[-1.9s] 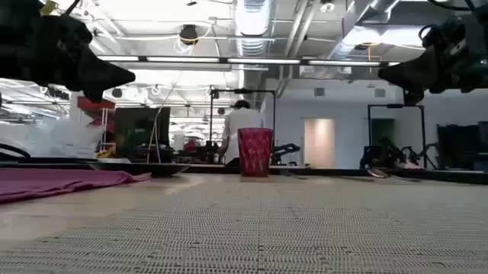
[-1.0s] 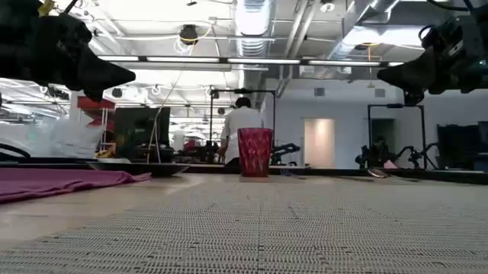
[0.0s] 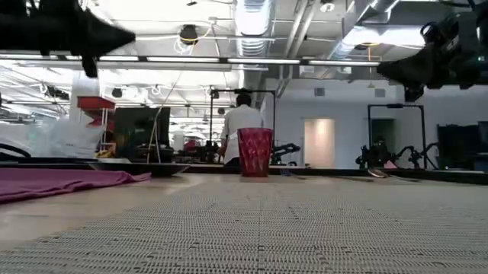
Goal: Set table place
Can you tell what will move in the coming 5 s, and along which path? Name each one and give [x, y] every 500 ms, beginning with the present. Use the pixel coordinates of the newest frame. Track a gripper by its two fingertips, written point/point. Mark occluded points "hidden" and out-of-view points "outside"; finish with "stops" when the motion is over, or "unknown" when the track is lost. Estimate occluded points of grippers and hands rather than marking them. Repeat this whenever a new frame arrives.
left gripper: [136, 38]/[134, 35] [146, 36]/[143, 35] [90, 84]/[94, 82] [81, 94]/[87, 92] [91, 137]/[100, 135] [74, 103]/[79, 100] [49, 103]/[56, 101] outside outside outside outside
right gripper: [377, 67]/[377, 71] [379, 26]/[380, 30] [379, 14]/[374, 26] [386, 31]/[379, 46] [385, 33]/[377, 46] [388, 31]/[379, 46] [389, 33]/[380, 47] [397, 33]/[387, 47] [426, 20]/[414, 36] [450, 9]/[435, 27] outside

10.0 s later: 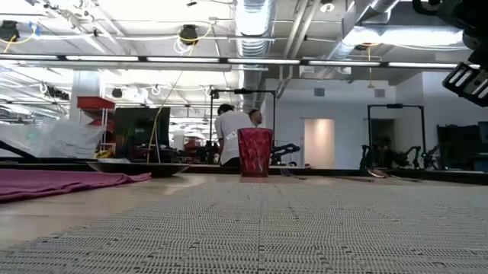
magenta cloth napkin: [55, 183] [55, 183] [55, 183] [55, 185] [56, 177] [72, 150] [112, 158] [99, 154] [103, 150] [108, 151] [112, 154]
left gripper: outside outside outside outside outside [109, 95]/[114, 92] [182, 66]/[186, 64] [123, 84]/[128, 82] [114, 88]/[119, 85] [107, 95]/[111, 93] [104, 98]/[108, 95]

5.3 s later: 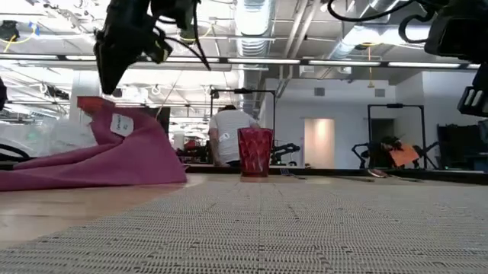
magenta cloth napkin: [112, 158] [108, 167] [108, 167] [108, 167] [108, 167] [109, 167] [110, 167] [104, 167] [95, 168] [106, 172] [150, 184]
left gripper: [106, 94]/[111, 91] [95, 78]/[104, 74] [6, 99]/[23, 95] [0, 156]/[6, 153] [0, 174]/[3, 167] [0, 177]/[3, 172] [0, 180]/[4, 177] [0, 169]/[3, 166] [73, 148]/[77, 145] [185, 118]/[190, 116] [276, 93]/[282, 89]

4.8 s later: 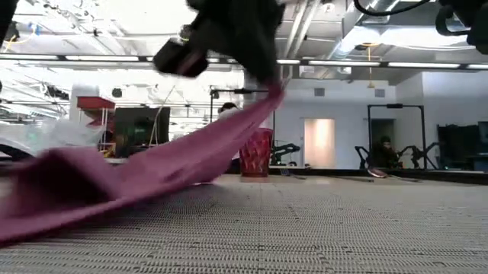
magenta cloth napkin: [126, 177] [187, 194] [189, 195] [189, 195] [189, 195] [190, 195] [190, 195] [191, 195] [185, 199] [227, 167] [269, 121]
left gripper: [272, 86]/[276, 84] [281, 104]/[292, 97] [216, 118]/[242, 107] [128, 72]/[146, 68] [88, 60]/[102, 57] [87, 59]/[100, 57] [86, 58]/[97, 57] [85, 58]/[96, 56] [85, 58]/[96, 56] [89, 58]/[98, 56] [82, 67]/[91, 65]
right gripper: outside outside [406, 6]/[418, 47] [297, 52]/[294, 86] [285, 143]/[268, 151] [278, 148]/[259, 152] [270, 153]/[249, 154] [268, 161]/[249, 158] [288, 166]/[282, 164] [293, 99]/[287, 97] outside

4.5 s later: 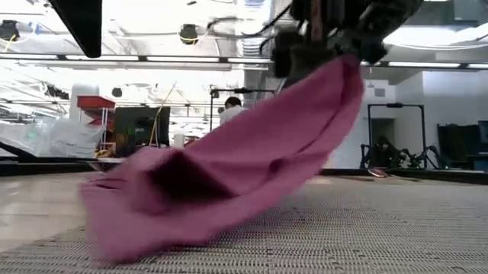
magenta cloth napkin: [227, 167] [269, 121] [312, 74] [383, 115] [446, 167] [444, 170] [444, 170] [444, 171] [444, 171] [444, 171] [447, 154]
left gripper: [89, 58]/[98, 56] [82, 67]/[91, 65] [75, 76]/[84, 73] [74, 76]/[83, 74] [81, 75]/[88, 73] [123, 81]/[128, 79] [167, 94]/[175, 93] [178, 95]/[188, 97] [177, 96]/[189, 97] [177, 96]/[189, 97] [172, 93]/[184, 94]
right gripper: [293, 99]/[287, 97] outside outside outside [485, 87]/[486, 83] [474, 93]/[486, 88] outside outside outside outside outside

